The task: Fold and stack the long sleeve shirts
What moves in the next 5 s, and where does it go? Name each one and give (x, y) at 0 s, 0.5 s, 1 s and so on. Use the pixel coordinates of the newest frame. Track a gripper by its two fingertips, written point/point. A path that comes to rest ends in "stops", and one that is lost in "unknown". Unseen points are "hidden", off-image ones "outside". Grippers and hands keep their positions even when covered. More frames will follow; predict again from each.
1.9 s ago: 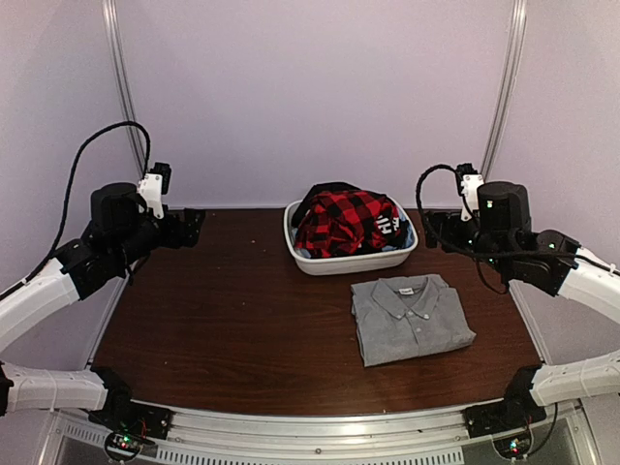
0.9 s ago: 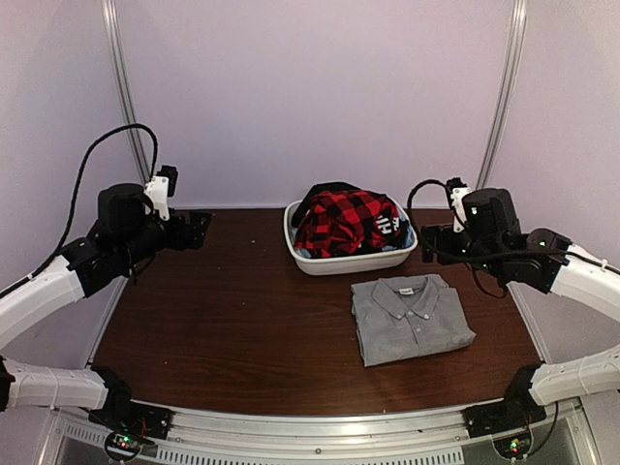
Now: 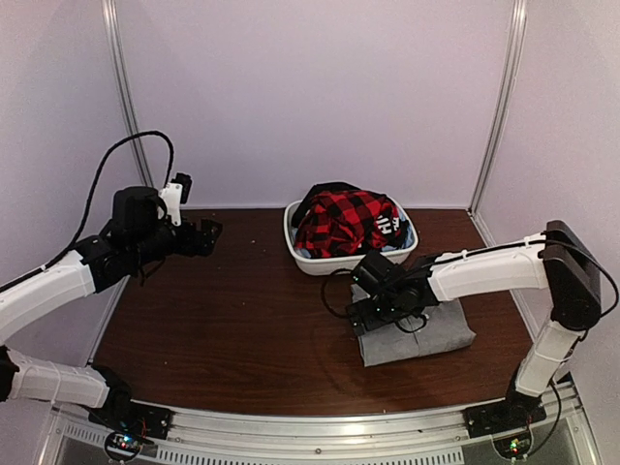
gray folded shirt: (411, 319) (448, 318) (469, 316) (476, 315) (478, 315) (476, 302) (476, 296) stops
white laundry basket: (350, 238) (350, 238) (350, 238) (350, 238) (350, 238) (350, 238) (350, 238) (350, 238) (344, 244) (292, 243) (214, 232)
red and black plaid shirt: (346, 224) (346, 224) (346, 224) (346, 224) (346, 224) (346, 224) (346, 224) (346, 224) (342, 229) (290, 228) (210, 217)
black shirt: (339, 215) (339, 215) (339, 215) (339, 215) (339, 215) (339, 215) (339, 215) (339, 215) (342, 220) (295, 219) (215, 211)
light blue shirt: (356, 237) (356, 237) (356, 237) (356, 237) (356, 237) (356, 237) (356, 237) (356, 237) (354, 243) (305, 240) (225, 226)
robot's left gripper: (186, 221)/(221, 226) (189, 224)/(223, 229) (189, 225)/(223, 230) (191, 228)/(225, 234) (194, 229)/(227, 235) (196, 230)/(229, 236) (223, 244)/(254, 247) (269, 240)/(292, 239) (286, 240)/(294, 239) (236, 235)/(238, 234) (142, 237)/(144, 236)
robot's right gripper: (354, 322)/(390, 309) (399, 319)/(431, 313) (426, 314)/(457, 311) (435, 302)/(470, 302) (464, 298)/(497, 307) (461, 288)/(493, 294) (463, 271)/(496, 276) (436, 258)/(471, 262) (427, 272)/(461, 274) (420, 278)/(454, 278) (404, 281)/(437, 279)

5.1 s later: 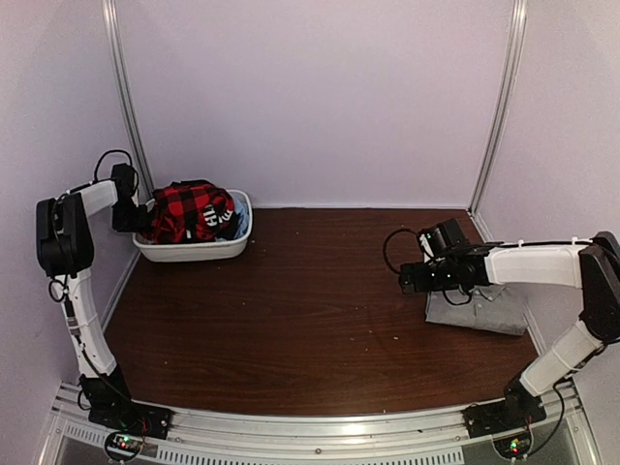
red and black plaid shirt: (190, 213) (187, 206) (183, 207) (181, 207) (181, 207) (195, 164) (292, 210) (298, 241) (295, 257) (292, 261) (302, 266)
light blue shirt: (203, 221) (196, 213) stops
robot's left gripper: (136, 230)/(138, 229) (136, 220)/(140, 220) (113, 202)/(135, 200) (138, 188)/(161, 181) (171, 201)/(171, 200) (219, 89)/(219, 89) (271, 47)/(271, 47) (290, 83)/(290, 83) (291, 137)/(291, 137) (276, 149)/(276, 149) (265, 153)/(266, 153)
robot's right gripper: (399, 281)/(433, 279) (390, 289)/(424, 286) (378, 293)/(412, 288) (369, 290)/(403, 285) (370, 295)/(405, 290) (381, 277)/(418, 274) (397, 266)/(433, 267) (405, 266)/(440, 268) (395, 282)/(427, 282) (367, 324)/(394, 319) (388, 314)/(404, 310)

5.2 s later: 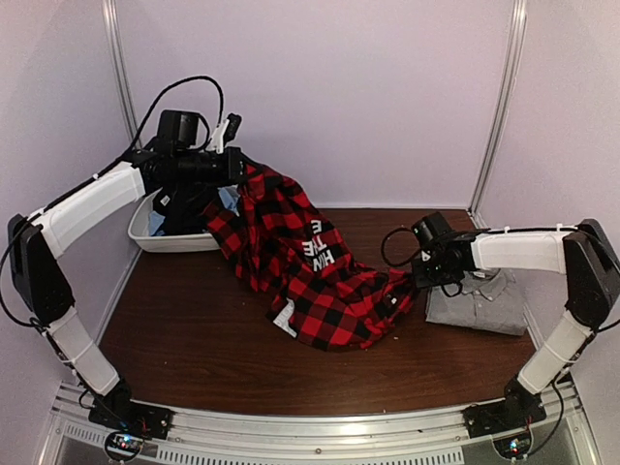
red and black plaid shirt: (305, 268) (315, 274) (313, 278) (325, 275) (337, 274) (333, 282) (325, 292) (321, 301) (317, 307) stops
robot's left gripper: (261, 171)/(261, 170) (253, 197)/(256, 197) (246, 206)/(250, 206) (240, 204)/(245, 204) (235, 230)/(235, 230) (224, 234)/(224, 234) (225, 250)/(225, 250) (221, 246)/(221, 246) (211, 247)/(211, 247) (205, 252)/(205, 252) (190, 253)/(190, 253)
robot's right gripper: (418, 277)/(434, 275) (420, 257)/(448, 252) (367, 303)/(395, 293) (401, 296)/(401, 296) (455, 253)/(455, 253) (460, 230)/(460, 230) (414, 329)/(415, 329) (340, 378)/(357, 359) (373, 295)/(393, 290) (384, 302)/(400, 301) (407, 294)/(427, 292)

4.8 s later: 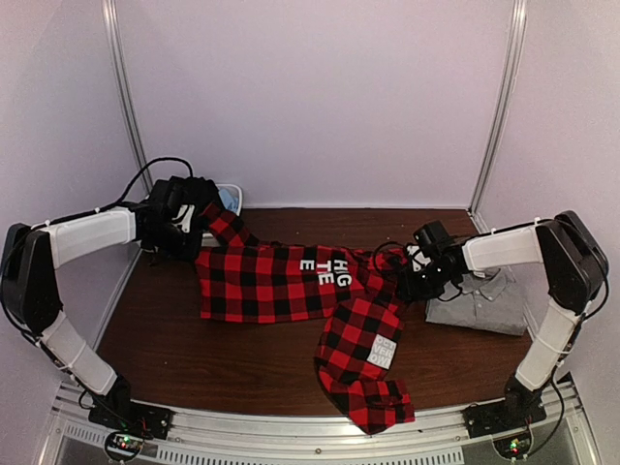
red and black plaid shirt: (315, 305) (312, 304) (310, 305) (317, 306) (329, 304) (334, 302) (335, 301) (333, 297) (322, 253) (315, 222) (314, 211)
robot's left gripper: (197, 254)/(197, 254) (185, 250)/(194, 251) (190, 245)/(210, 246) (225, 277)/(244, 284) (258, 306)/(271, 325) (260, 340)/(270, 362) (260, 342)/(263, 350) (253, 332)/(253, 332) (233, 213)/(233, 213) (206, 108)/(206, 108) (134, 65)/(134, 65)
robot's right gripper: (397, 294)/(416, 293) (399, 281)/(420, 277) (370, 311)/(387, 302) (381, 313)/(382, 313) (418, 295)/(418, 295) (425, 293)/(425, 293) (424, 294)/(424, 294) (420, 289)/(420, 289) (420, 216)/(420, 216) (434, 145)/(434, 145) (510, 86)/(510, 86)

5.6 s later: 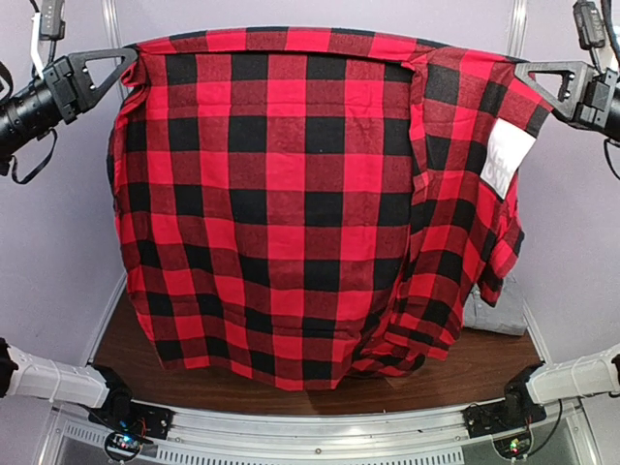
red and black plaid shirt: (312, 199) (324, 194) (336, 154) (318, 215) (303, 276) (309, 306) stops
robot's left gripper: (136, 53)/(136, 53) (177, 68)/(177, 68) (102, 59)/(102, 59) (123, 54)/(123, 54) (201, 181)/(201, 181) (220, 220)/(220, 220) (215, 214)/(223, 215) (196, 205)/(224, 210) (204, 233)/(234, 233) (225, 310)/(252, 312) (216, 327)/(243, 326)
robot's right gripper: (515, 69)/(515, 69) (472, 81)/(472, 82) (544, 55)/(544, 55) (522, 56)/(522, 56) (415, 180)/(415, 180) (384, 221)/(384, 221) (382, 211)/(393, 209) (398, 226)/(414, 223) (394, 276)/(410, 274) (396, 298)/(411, 297) (410, 308)/(426, 308)

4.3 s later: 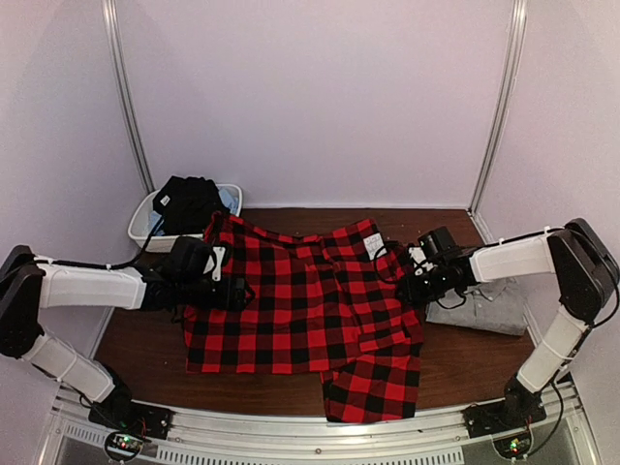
robot's left gripper: (225, 291)/(253, 294) (221, 322)/(248, 322) (201, 335)/(230, 333) (206, 304)/(236, 303) (223, 285)/(252, 287) (251, 268)/(279, 281) (320, 260)/(338, 299) (339, 273)/(346, 314) (353, 271)/(355, 285) (356, 242)/(356, 243) (340, 208)/(345, 214)
robot's right gripper: (395, 295)/(411, 294) (406, 303)/(422, 303) (411, 316)/(427, 316) (406, 305)/(425, 305) (394, 337)/(409, 338) (378, 320)/(378, 320) (361, 272)/(361, 272) (362, 266)/(362, 267) (368, 273)/(368, 273) (391, 257)/(399, 270) (403, 260)/(414, 273)

